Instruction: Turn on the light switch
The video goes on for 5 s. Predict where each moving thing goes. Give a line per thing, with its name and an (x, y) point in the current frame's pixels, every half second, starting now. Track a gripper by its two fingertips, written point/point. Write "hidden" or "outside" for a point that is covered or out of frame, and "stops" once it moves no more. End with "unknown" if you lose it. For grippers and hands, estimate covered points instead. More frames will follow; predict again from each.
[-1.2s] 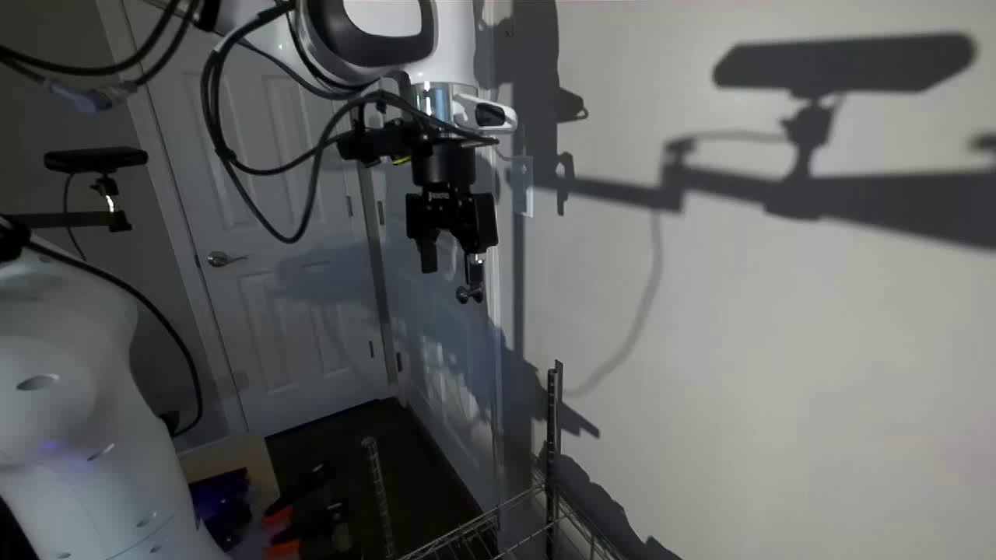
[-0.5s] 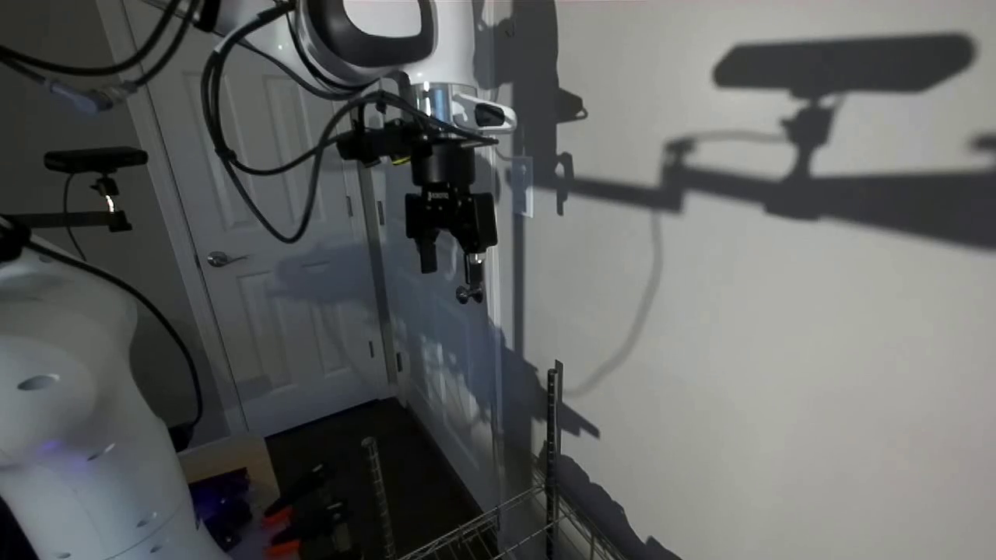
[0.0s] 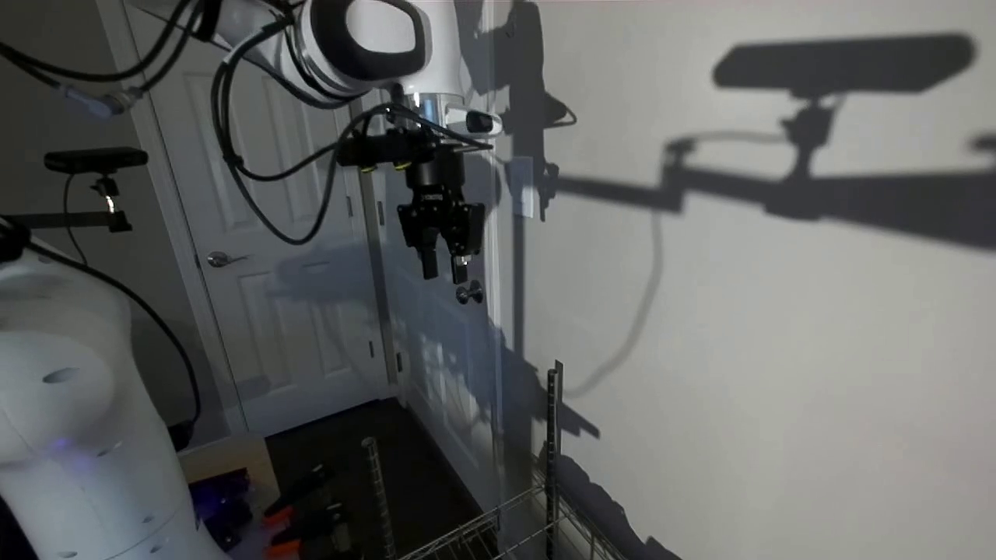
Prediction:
gripper: (460, 282)/(433, 279) (459, 274)/(454, 274) (475, 247)/(472, 247) (480, 234)/(472, 234) (483, 233)/(469, 234) (472, 224)/(471, 224) (468, 193)/(466, 193) (495, 179)/(493, 179) (518, 171)/(516, 171) (518, 187)/(515, 187) (521, 183)/(519, 183)

